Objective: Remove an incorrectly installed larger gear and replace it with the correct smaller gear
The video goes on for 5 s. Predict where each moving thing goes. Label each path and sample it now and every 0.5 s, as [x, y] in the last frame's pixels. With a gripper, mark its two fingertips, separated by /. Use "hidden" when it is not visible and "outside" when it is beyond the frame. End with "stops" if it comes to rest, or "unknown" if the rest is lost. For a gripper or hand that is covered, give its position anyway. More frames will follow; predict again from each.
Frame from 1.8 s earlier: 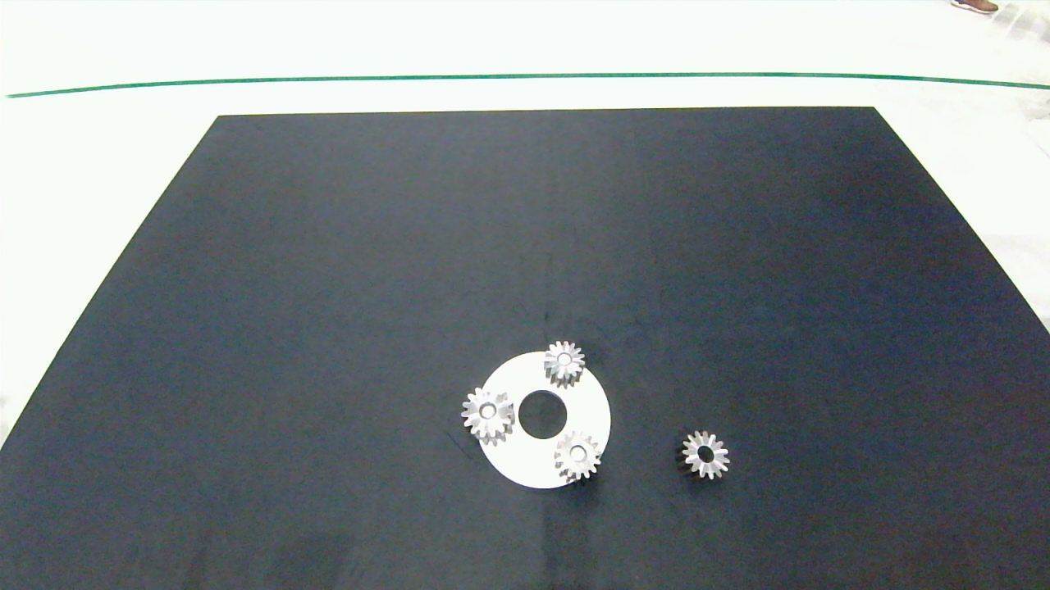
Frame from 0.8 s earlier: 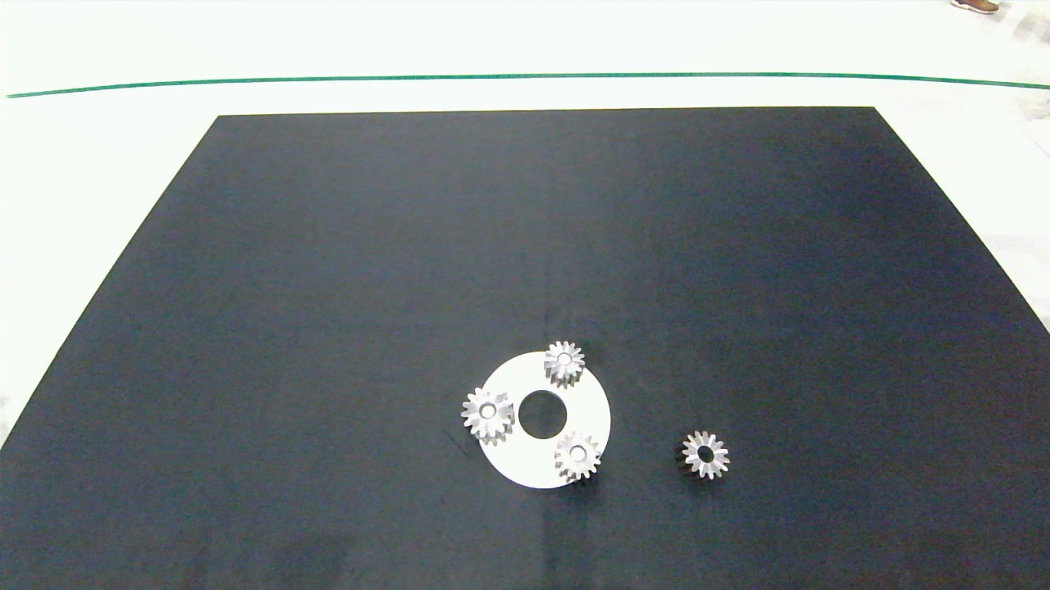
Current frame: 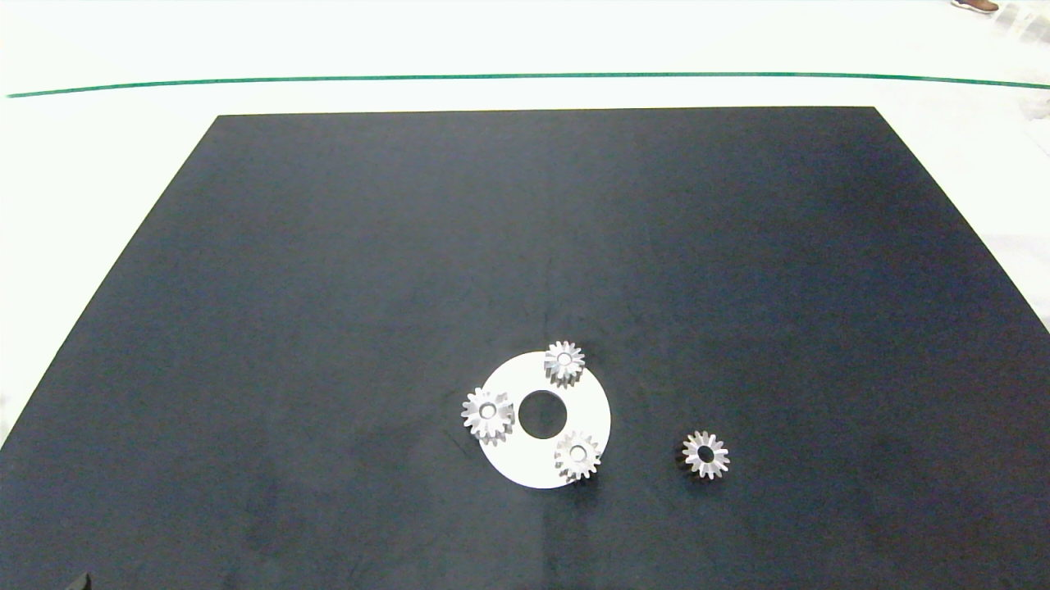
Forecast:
robot's left gripper: outside/[89, 571] [162, 388]/[257, 459] [367, 354]/[451, 411] [424, 367]/[502, 427] [438, 382]/[513, 447] [450, 381]/[523, 444] [452, 385]/[518, 444] [463, 390]/[517, 437] [465, 396]/[508, 433] [470, 402]/[502, 430] [476, 407]/[497, 425]
robot's right gripper: outside outside [922, 393]/[995, 315] [932, 389]/[1003, 309] [934, 390]/[1004, 309] [930, 393]/[1000, 312] [929, 393]/[1000, 313] [926, 397]/[994, 315] [923, 398]/[991, 317] stops

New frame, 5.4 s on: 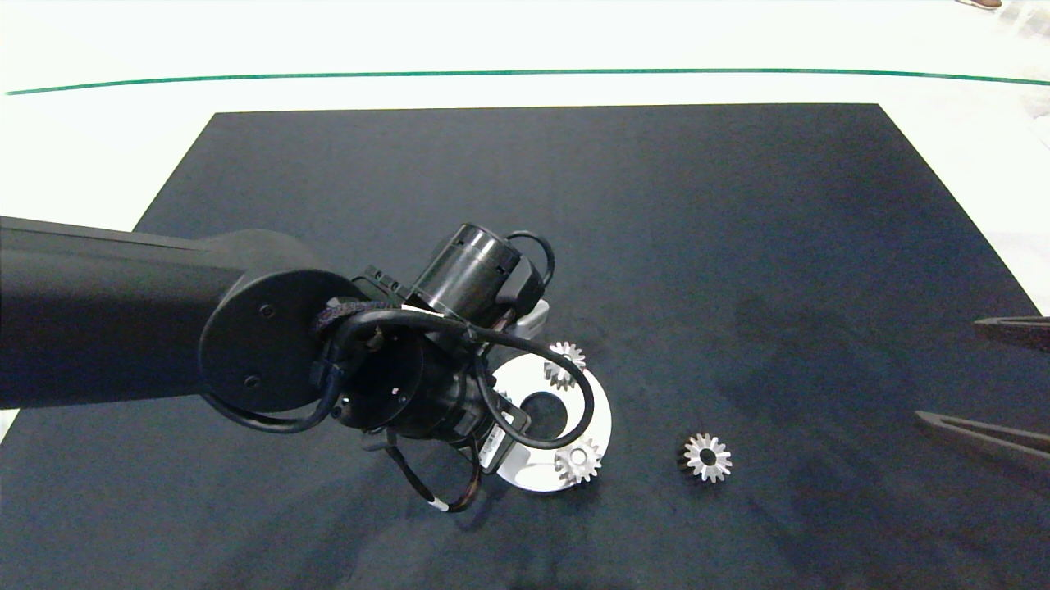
robot's left gripper: [479, 407]/[492, 418] [469, 404]/[473, 407] [465, 397]/[465, 397] [418, 365]/[507, 417] [430, 354]/[520, 402] [433, 356]/[522, 401] [438, 362]/[526, 400] [443, 373]/[529, 409] [441, 385]/[528, 421] [443, 391]/[522, 425] [449, 397]/[513, 425]
robot's right gripper: [920, 404]/[986, 321] [919, 406]/[984, 324] [917, 409]/[983, 326] [915, 411]/[980, 328] [914, 414]/[978, 329] [913, 416]/[977, 330] [912, 420]/[976, 333] [909, 424]/[973, 336] stops

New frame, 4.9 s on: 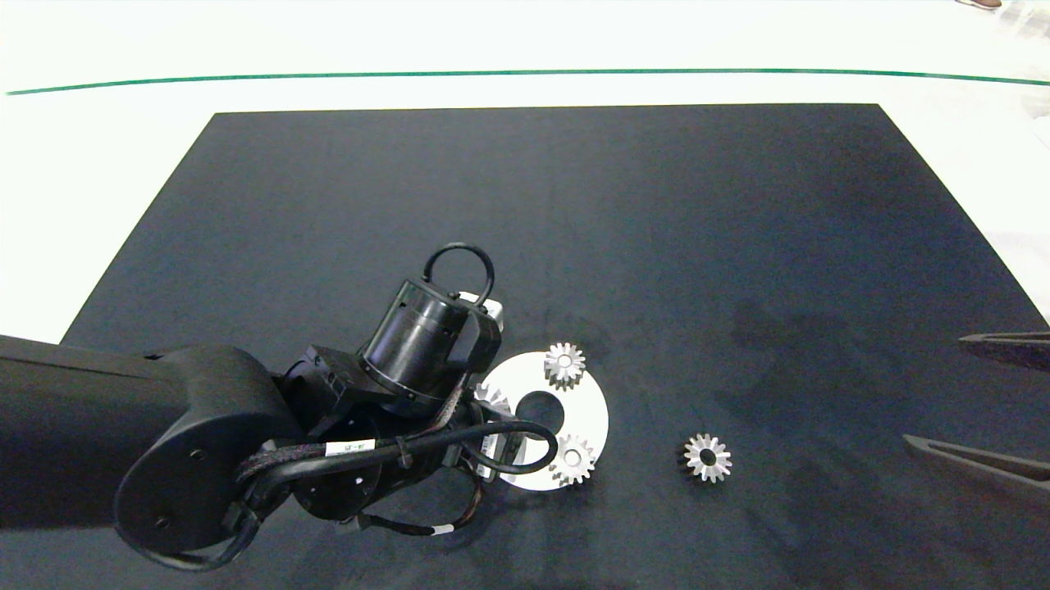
robot's left gripper: [448, 397]/[514, 426] [454, 397]/[507, 421] [461, 400]/[500, 418] [470, 405]/[497, 417] [482, 413]/[495, 420] [488, 410]/[495, 413] [486, 409]/[493, 412] [485, 411]/[492, 414] [483, 408]/[491, 412] [475, 401]/[482, 405] [455, 394]/[463, 398]
robot's right gripper: [908, 427]/[970, 338] [908, 427]/[970, 338] [902, 428]/[965, 339] [901, 431]/[962, 341] [901, 431]/[962, 341] [900, 432]/[962, 341] [900, 432]/[961, 342] [893, 432]/[955, 341] stops

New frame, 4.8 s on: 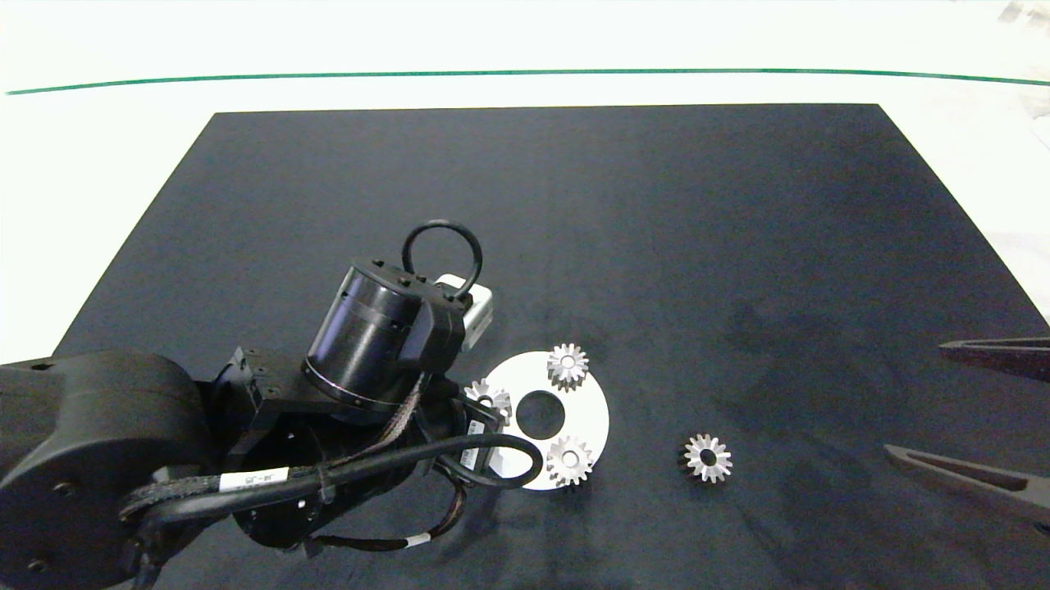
robot's left gripper: [464, 397]/[472, 401] [425, 376]/[482, 405] [391, 369]/[485, 415] [357, 350]/[454, 388] [331, 353]/[429, 400] [370, 361]/[461, 413] [408, 367]/[498, 417] [428, 367]/[516, 416] [436, 375]/[521, 422] [437, 379]/[520, 425] [444, 386]/[515, 424]
robot's right gripper: [890, 437]/[951, 345] [888, 440]/[948, 346] [889, 440]/[949, 347] [890, 436]/[951, 343] [892, 432]/[954, 340] [893, 432]/[955, 340] [896, 427]/[958, 336] [896, 419]/[960, 329] [897, 409]/[964, 322] stops

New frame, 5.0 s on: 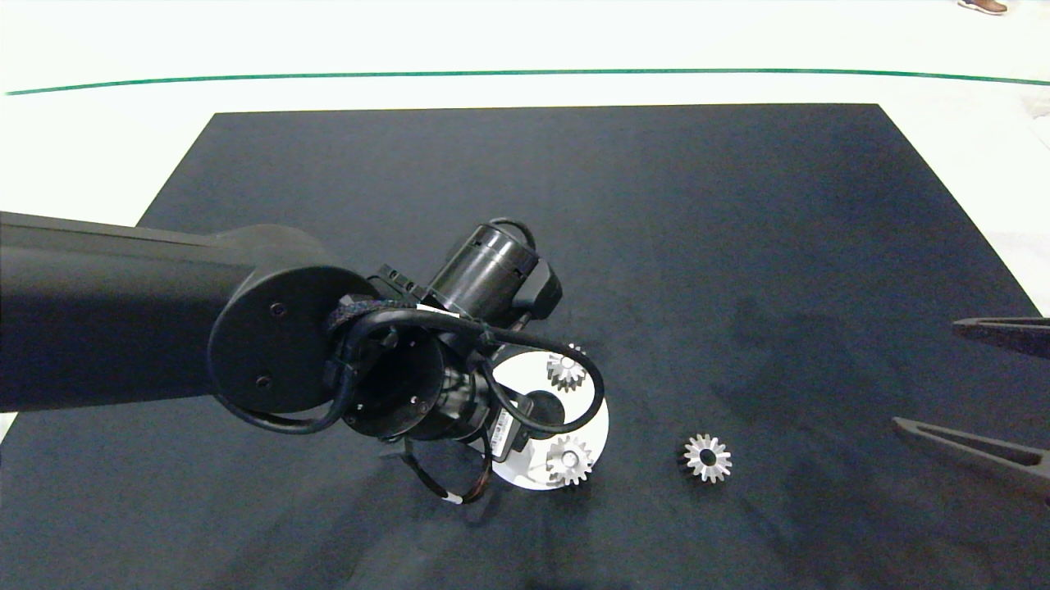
large silver gear: hidden hidden hidden hidden hidden hidden [440, 382] [302, 376] [263, 380] [274, 391] [329, 412]
robot's left gripper: [444, 386]/[515, 424] [448, 388]/[505, 420] [455, 393]/[499, 418] [464, 400]/[495, 419] [469, 403]/[490, 416] [460, 390]/[483, 403] [417, 381]/[442, 393] [278, 375]/[305, 386] [239, 376]/[268, 385] [253, 394]/[282, 402] [306, 416]/[333, 422]
robot's right gripper: [897, 410]/[963, 322] [900, 409]/[966, 321] [901, 411]/[967, 321] [901, 406]/[967, 317] [899, 408]/[965, 319] [897, 409]/[963, 320] [896, 408]/[962, 319] [891, 393]/[959, 307] [863, 397]/[930, 315] [813, 395]/[881, 321] [812, 391]/[882, 317]

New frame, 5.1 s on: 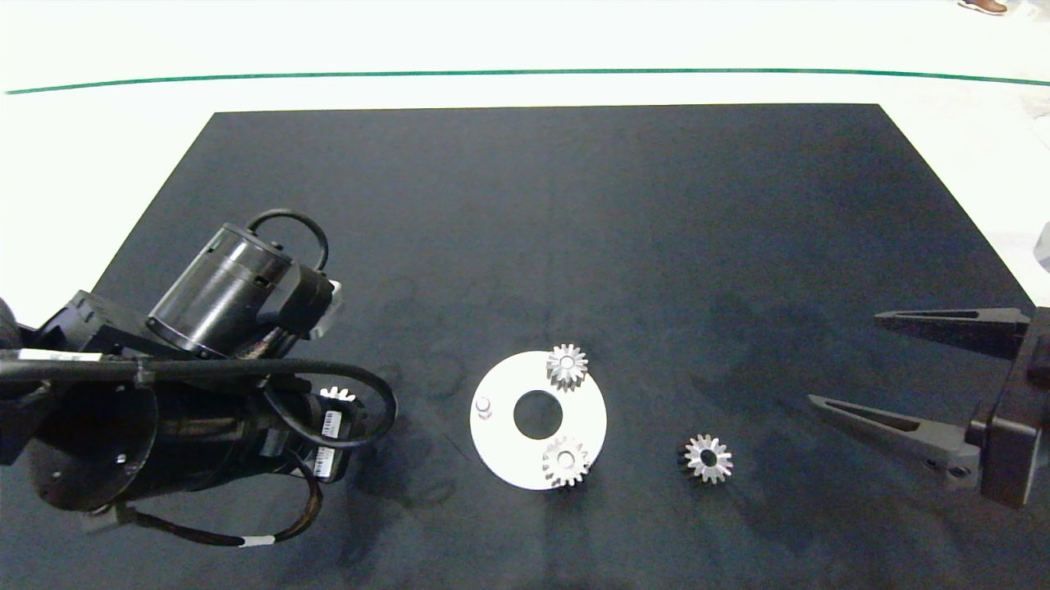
large silver gear: [336, 415] [355, 432] [360, 441] stops
robot's left gripper: [315, 418]/[341, 425] [339, 439]/[364, 446] [297, 425]/[398, 451] [227, 376]/[336, 405] [124, 336]/[254, 364] [60, 318]/[204, 348] [13, 301]/[165, 333] outside/[144, 328] outside/[139, 321] stops
robot's right gripper: [816, 390]/[886, 316] [835, 384]/[905, 308] [833, 397]/[900, 313] [778, 481]/[832, 375] [739, 539]/[784, 428] [707, 503]/[755, 407] [689, 498]/[737, 409] [683, 485]/[728, 407] [687, 482]/[723, 418] [692, 476]/[721, 426] [696, 470]/[717, 432]

